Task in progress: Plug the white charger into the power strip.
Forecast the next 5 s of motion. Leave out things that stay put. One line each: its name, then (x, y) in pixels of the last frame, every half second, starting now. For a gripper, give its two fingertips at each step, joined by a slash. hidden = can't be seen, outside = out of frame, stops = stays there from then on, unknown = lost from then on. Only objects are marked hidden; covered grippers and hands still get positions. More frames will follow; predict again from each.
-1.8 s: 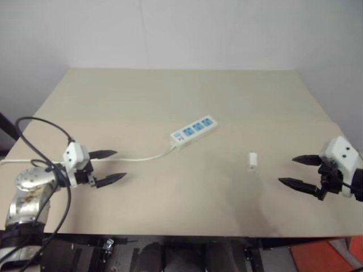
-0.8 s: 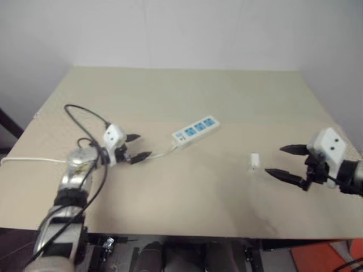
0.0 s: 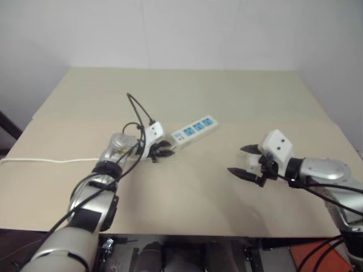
white power strip with blue sockets: (195, 132) (184, 142) (179, 147) (181, 147) (181, 147) (183, 147) (186, 153) (191, 158) (192, 159) stops
white charger: (253, 162) (253, 162) (253, 162) (253, 162) (253, 162) (253, 162) (253, 162) (253, 162) (253, 162) (252, 162) (246, 155)
left gripper: (172, 144)/(175, 152) (161, 157)/(164, 162) (152, 161)/(159, 170) (152, 151)/(166, 169) (160, 146)/(173, 161) (163, 146)/(174, 160) (166, 150)/(175, 165) (170, 154)/(177, 170) (172, 154)/(179, 170) stops
right gripper: (240, 149)/(227, 168) (237, 151)/(224, 170) (235, 153)/(223, 172) (236, 155)/(224, 174) (237, 156)/(225, 175) (239, 156)/(227, 174) (245, 150)/(240, 174) (244, 158)/(259, 172) (238, 165)/(263, 170) (236, 165)/(259, 168) (233, 155)/(249, 160)

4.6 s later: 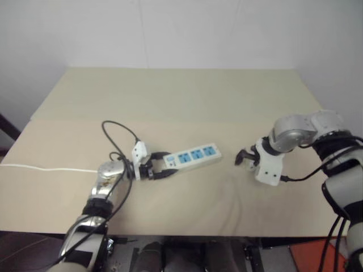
white power strip with blue sockets: (192, 159) (194, 161) (197, 164) (202, 170) (205, 175) stops
white charger: (251, 162) (245, 153) (238, 144) (217, 144) (195, 154) (192, 161) (195, 162) (196, 164) stops
left gripper: (171, 154)/(179, 170) (173, 155)/(179, 172) (175, 157)/(180, 175) (181, 160)/(183, 179) (184, 163)/(185, 183) stops
right gripper: (236, 165)/(259, 167) (232, 153)/(246, 158) (229, 140)/(234, 149) (210, 136)/(209, 146) (190, 143)/(187, 153) (187, 152)/(184, 162) (189, 153)/(187, 162) (191, 155)/(188, 164) (192, 157)/(190, 166) (191, 158)/(189, 167) (192, 157)/(189, 173)

